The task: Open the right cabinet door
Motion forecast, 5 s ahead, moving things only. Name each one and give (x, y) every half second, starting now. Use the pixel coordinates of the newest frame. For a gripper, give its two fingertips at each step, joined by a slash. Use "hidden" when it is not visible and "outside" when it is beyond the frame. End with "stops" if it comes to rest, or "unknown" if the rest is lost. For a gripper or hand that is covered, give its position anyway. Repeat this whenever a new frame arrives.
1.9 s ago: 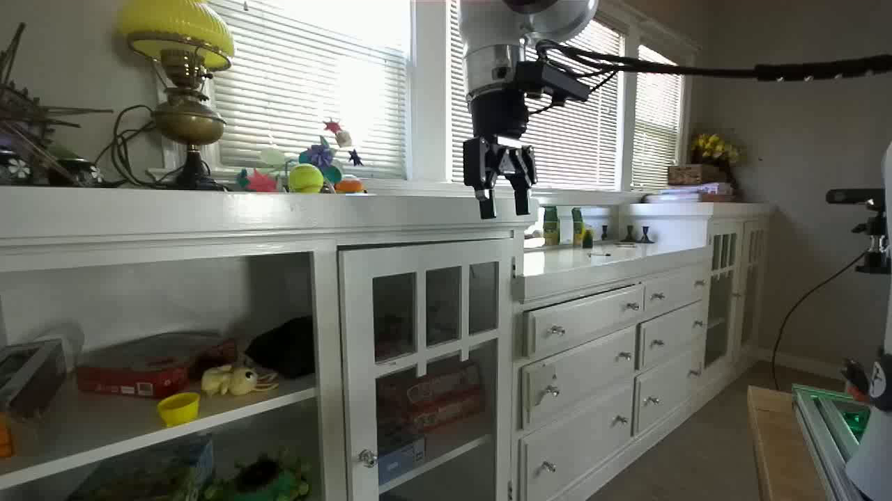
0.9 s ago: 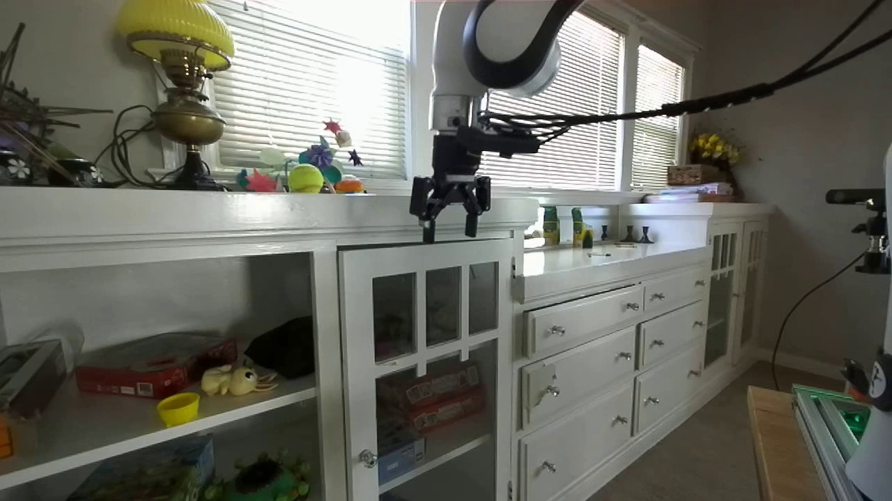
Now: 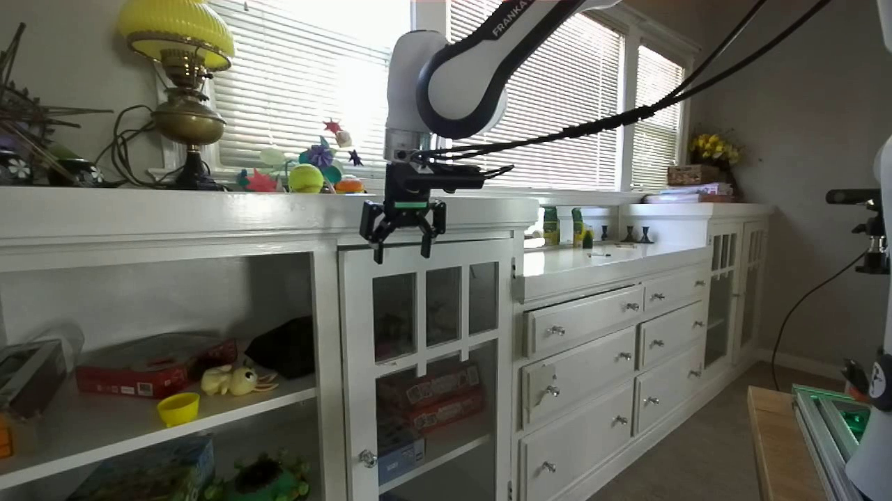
gripper: (423, 256)/(380, 261) (398, 253)/(352, 259) (390, 255)/(344, 262) (381, 259)/(336, 268) (381, 255)/(337, 265) (383, 258)/(339, 270) (379, 259)/(333, 271) (383, 258)/(338, 271) (392, 252)/(350, 265) (377, 255)/(333, 267) (380, 251)/(337, 263)

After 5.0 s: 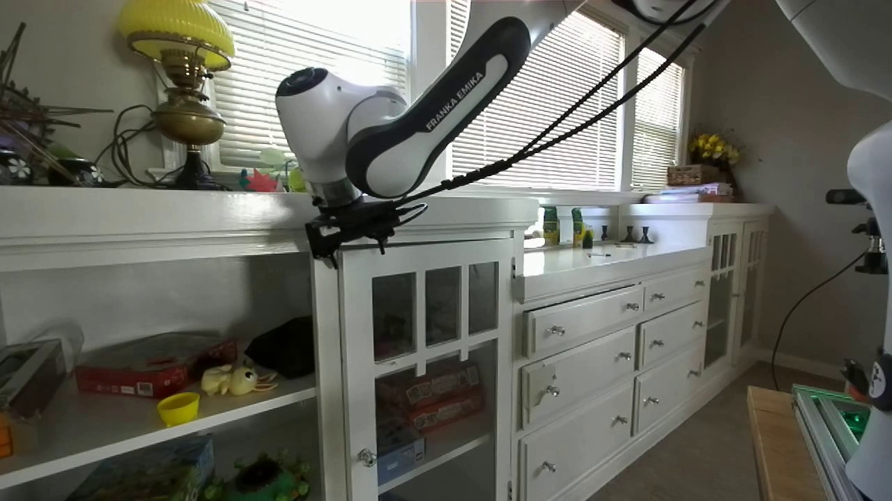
gripper: (380, 251)/(337, 263) (379, 252)/(340, 265) (360, 259)/(342, 265) (352, 267)/(351, 267) (395, 283)/(394, 284) (378, 280)/(351, 289) (369, 253)/(328, 276) (361, 234)/(327, 259) (352, 228)/(321, 250) (349, 234)/(313, 248) (342, 250)/(303, 259)

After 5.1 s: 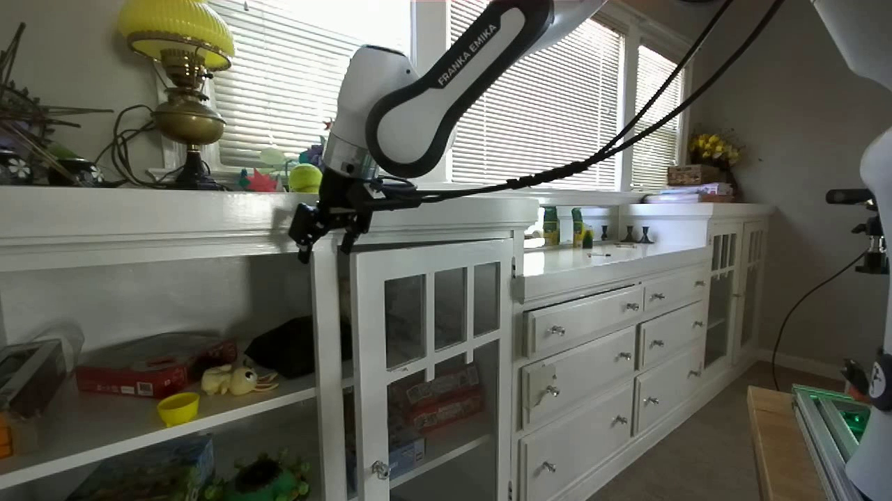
gripper: (343, 252)/(304, 260) (344, 257)/(305, 264) (336, 284)/(291, 288) (343, 279)/(303, 290) (330, 268)/(293, 278) (328, 268)/(292, 278) (328, 268)/(292, 278) (334, 267)/(299, 276) (335, 257)/(300, 265) (349, 248)/(316, 255) (358, 250)/(325, 257)

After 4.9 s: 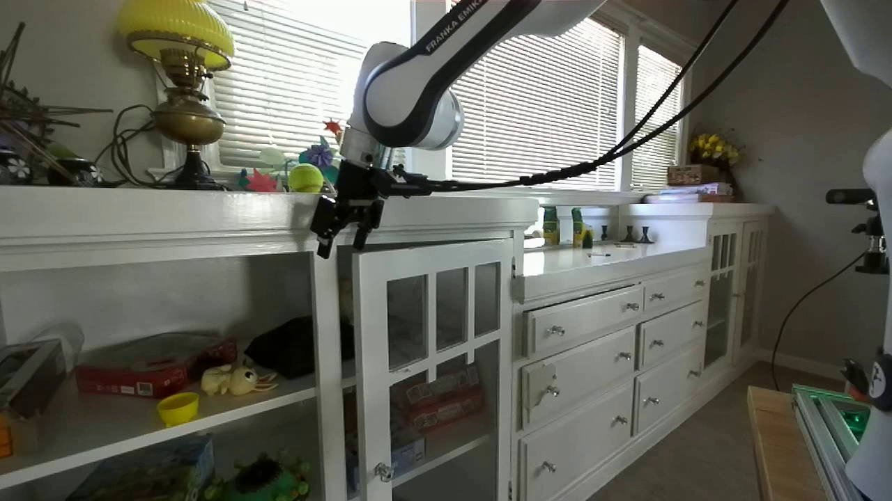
white glass-paned cabinet door: (435, 381) (436, 381) (446, 383) (455, 384) (468, 386) (496, 387) (531, 387) (562, 387) (587, 387) (600, 386) (607, 385)
gripper: (357, 249)/(325, 256) (357, 256)/(323, 261) (354, 265)/(316, 265) (381, 283)/(343, 283) (416, 303)/(379, 306) (463, 313)/(424, 318) (507, 310)/(463, 314) (563, 319)/(512, 324) (606, 309)/(553, 314) (627, 292)/(573, 295) (656, 281)/(601, 288)

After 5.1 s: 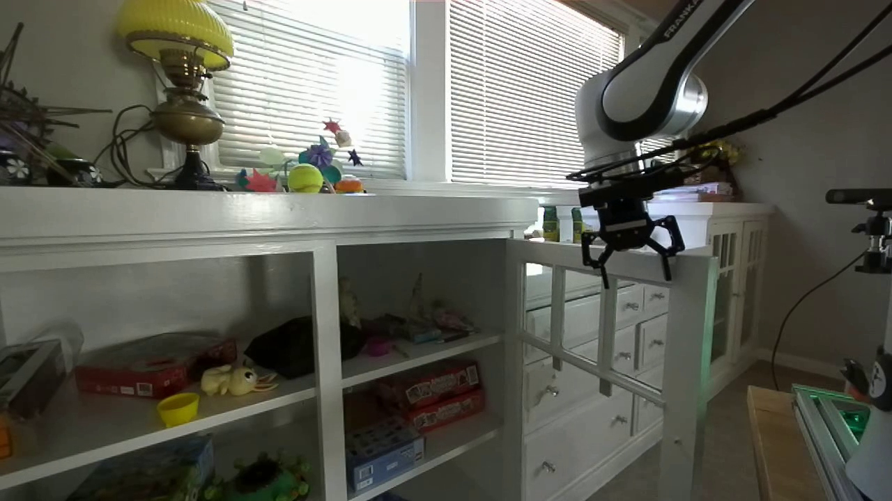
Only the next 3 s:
white glass-paned cabinet door: (609, 385) (618, 385) (624, 383) stops
gripper: (664, 279)/(609, 287) (688, 273)/(633, 283) (712, 264)/(659, 277) (732, 256)/(681, 270) (683, 260)/(633, 267) (573, 261)/(521, 259) (544, 252)/(492, 248)

